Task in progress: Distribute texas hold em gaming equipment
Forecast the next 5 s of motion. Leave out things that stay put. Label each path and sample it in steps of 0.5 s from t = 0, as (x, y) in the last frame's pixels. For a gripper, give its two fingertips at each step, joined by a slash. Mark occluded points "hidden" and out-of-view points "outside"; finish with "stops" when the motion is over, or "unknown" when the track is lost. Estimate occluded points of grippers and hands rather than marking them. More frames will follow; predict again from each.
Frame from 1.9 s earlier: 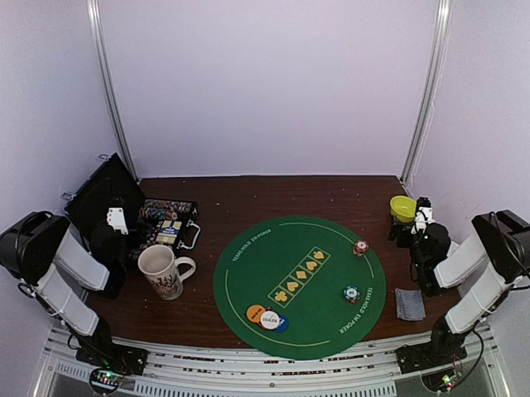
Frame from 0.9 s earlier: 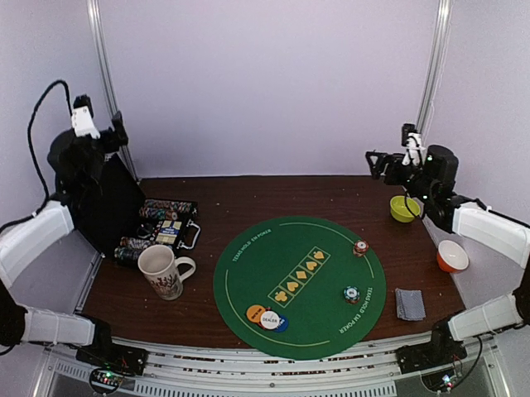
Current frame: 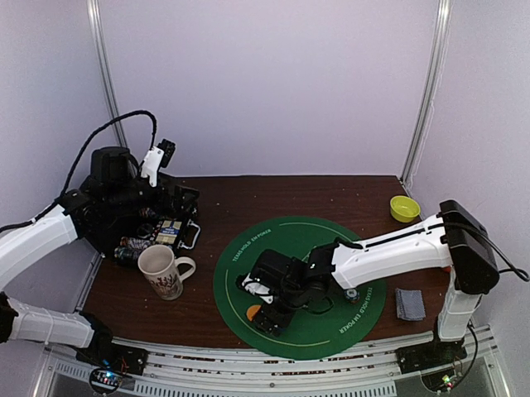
left gripper: (182, 198)/(199, 194) (182, 200)/(199, 196) (182, 203)/(200, 199) (182, 204)/(200, 200) stops
right gripper: (256, 322)/(278, 334) (258, 322)/(279, 333) (259, 320)/(280, 331) (260, 320)/(279, 329) (262, 316)/(280, 325) (320, 295)/(338, 297) (369, 284)/(387, 281) (361, 281)/(379, 281) (331, 266)/(342, 272) (275, 314)/(295, 324) (267, 332)/(289, 341)

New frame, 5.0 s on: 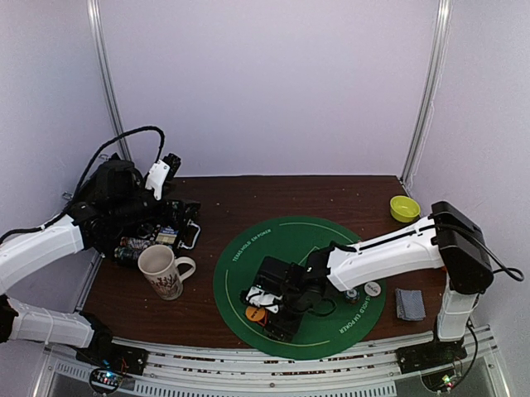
orange big blind button: (255, 313) (255, 313) (255, 313) (255, 313) (255, 313) hidden (249, 299) hidden (268, 246) stops
right gripper: (267, 332)/(289, 341) (268, 329)/(289, 335) (269, 329)/(289, 334) (261, 329)/(282, 337) (248, 320)/(270, 331) (247, 317)/(267, 327) (244, 306)/(262, 315) (252, 266)/(266, 273) (254, 239)/(267, 247) (265, 241)/(276, 251) (257, 292)/(269, 300)

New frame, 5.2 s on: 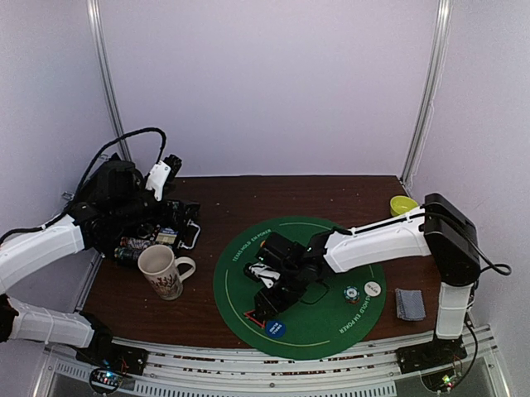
black and red triangular marker: (259, 316) (243, 332) (243, 332) (243, 332) (224, 331) (212, 326) (200, 321) stops
right gripper: (253, 314)/(266, 322) (216, 332)/(239, 335) (240, 321)/(258, 326) (247, 317)/(264, 332) (232, 325)/(248, 337) (230, 296)/(251, 308) (229, 266)/(256, 278) (312, 238)/(323, 233) (376, 245)/(375, 222) (382, 249)/(381, 226) (387, 242)/(387, 218)

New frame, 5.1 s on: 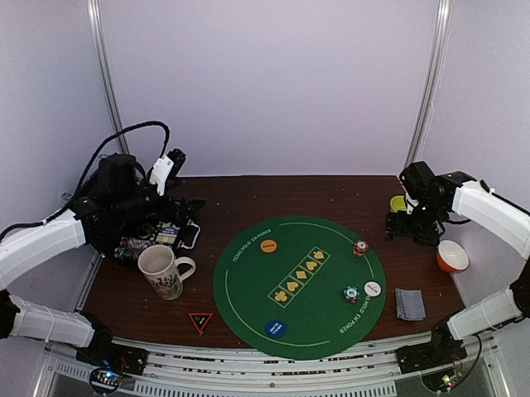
red-topped poker chip stack: (360, 247) hidden hidden hidden (360, 247) (360, 247) (360, 248) (359, 248) (355, 240) (327, 231) (291, 232)
left gripper: (186, 204)/(205, 201) (192, 193)/(209, 191) (195, 188)/(211, 188) (196, 190)/(211, 191) stops
right gripper: (388, 240)/(388, 215) (368, 255)/(386, 235) (347, 281)/(386, 268) (339, 284)/(383, 270) (348, 254)/(390, 241) (347, 255)/(383, 242) (347, 256)/(374, 248) (350, 255)/(367, 250) (348, 247)/(363, 242) (320, 237)/(335, 232) (284, 237)/(300, 232)

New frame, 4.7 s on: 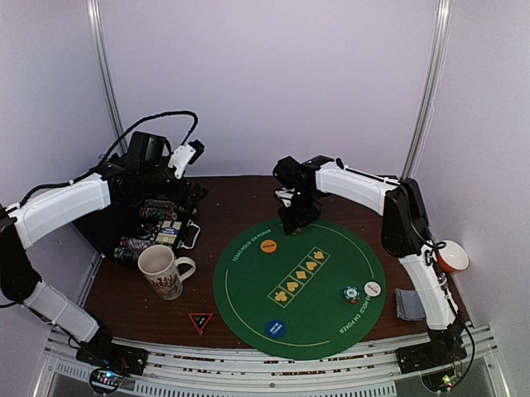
red-topped poker chip stack: (295, 227) (288, 236) stops
left gripper: (194, 191)/(208, 192) (194, 193)/(208, 194) (194, 193)/(208, 194) (194, 193)/(208, 194) (194, 193)/(208, 194) (191, 190)/(206, 190) (191, 192)/(205, 192) (190, 193)/(205, 193) (190, 193)/(205, 194) (186, 190)/(202, 190) (182, 187)/(198, 186)
right gripper: (287, 233)/(303, 227) (282, 241)/(297, 236) (279, 241)/(295, 236) (274, 238)/(302, 227) (265, 218)/(303, 204) (312, 215)/(356, 201) (336, 283)/(377, 270) (342, 299)/(368, 291) (344, 300)/(362, 295) (323, 314)/(340, 309) (298, 330)/(315, 326)

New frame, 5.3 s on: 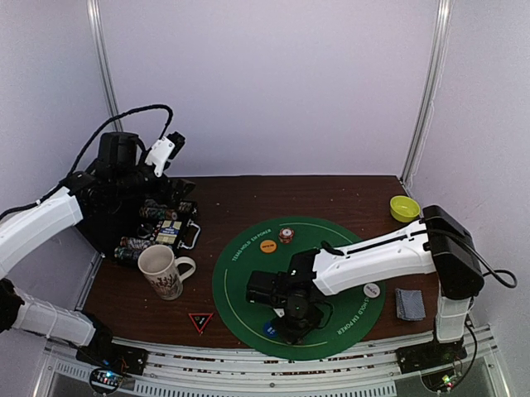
left gripper: (179, 185)/(195, 184) (173, 183)/(191, 181) (172, 183)/(190, 181) (178, 186)/(195, 184) (182, 189)/(199, 187) (183, 194)/(200, 192) (182, 196)/(199, 194) (182, 196)/(198, 194) (180, 196)/(197, 194) stops
right gripper: (284, 339)/(301, 335) (282, 348)/(302, 338) (273, 353)/(302, 335) (319, 315)/(361, 302) (384, 281)/(433, 277) (393, 297)/(437, 295) (391, 307)/(433, 306) (390, 310)/(428, 309) (390, 310)/(423, 309) (390, 305)/(418, 306) (388, 305)/(420, 309)

